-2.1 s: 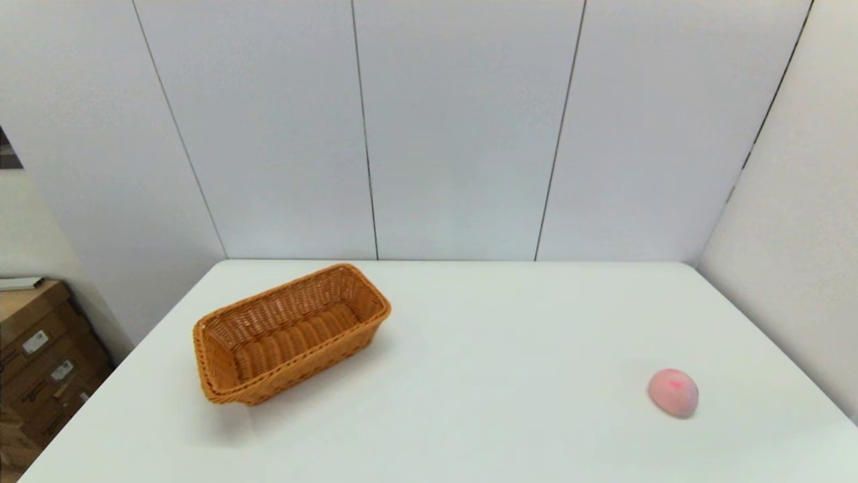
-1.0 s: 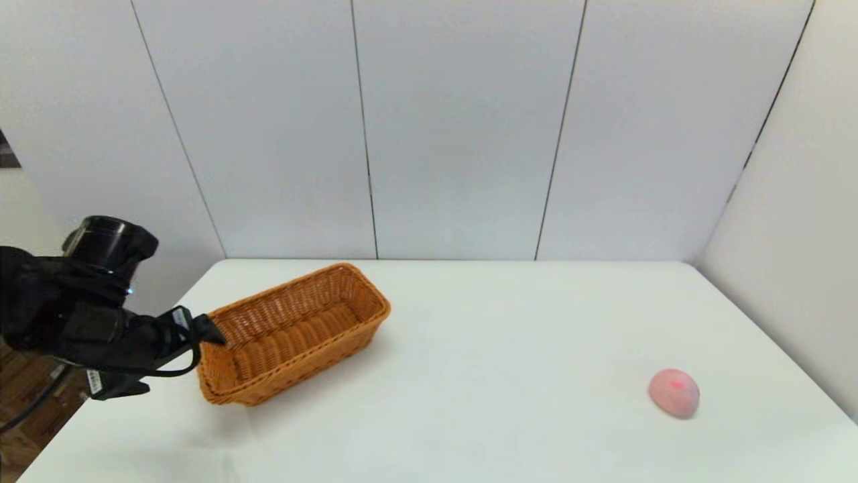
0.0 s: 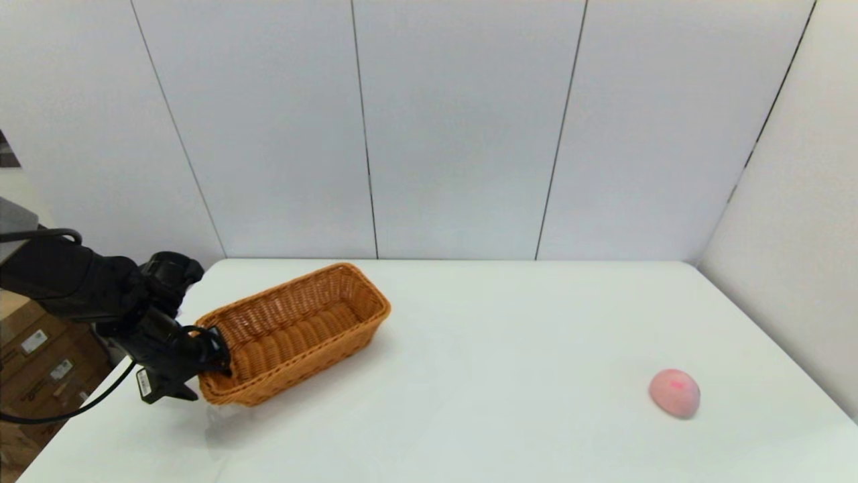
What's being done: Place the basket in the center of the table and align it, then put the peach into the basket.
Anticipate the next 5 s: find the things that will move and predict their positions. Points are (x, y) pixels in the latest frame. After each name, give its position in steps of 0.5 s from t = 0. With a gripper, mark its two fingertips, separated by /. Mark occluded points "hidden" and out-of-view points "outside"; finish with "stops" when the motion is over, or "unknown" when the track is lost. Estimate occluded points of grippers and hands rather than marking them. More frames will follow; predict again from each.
brown wicker basket: (291, 334) (297, 327) (303, 319) (374, 324) (456, 377) (458, 388) (461, 398) stops
robot's left gripper: (194, 396)/(227, 374) (210, 389)/(218, 383) (230, 365)/(237, 359) (291, 356)/(298, 351) (359, 386)/(366, 383) (363, 407)/(383, 402) (333, 402)/(379, 395) (291, 346)/(351, 345) (156, 306)/(237, 308) outside/(65, 441) outside

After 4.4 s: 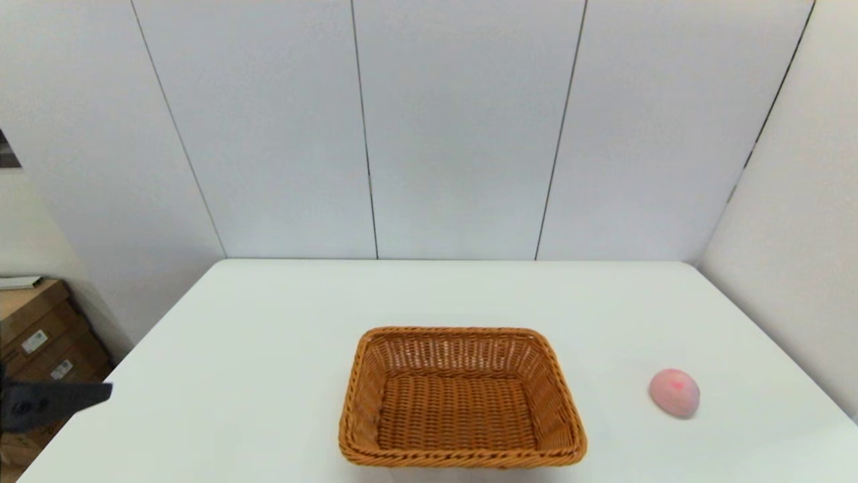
pink peach: (674, 393) (674, 393) (674, 393) (674, 393) (674, 393) (674, 393) (674, 393) (674, 393) (676, 392) (671, 368) (617, 344)
robot's left gripper: outside/(93, 402) outside outside outside stops
robot's right gripper: outside outside outside outside outside (762, 389)/(852, 401) (674, 365)/(751, 382) (646, 373)/(710, 387) (662, 386)/(676, 389) (667, 365)/(669, 365) (615, 320)/(618, 321)

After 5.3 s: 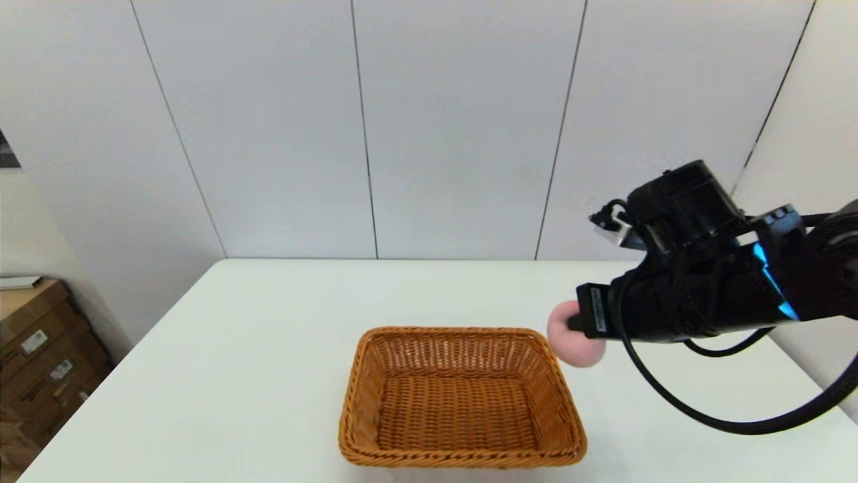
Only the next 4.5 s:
pink peach: (576, 334) (539, 360) (501, 385) (501, 394) stops
robot's right gripper: (566, 329)/(569, 329) (503, 356)/(506, 356) (482, 359)/(521, 355) (560, 306)/(615, 314) (677, 286)/(745, 302) (750, 303)/(830, 317) outside outside outside outside

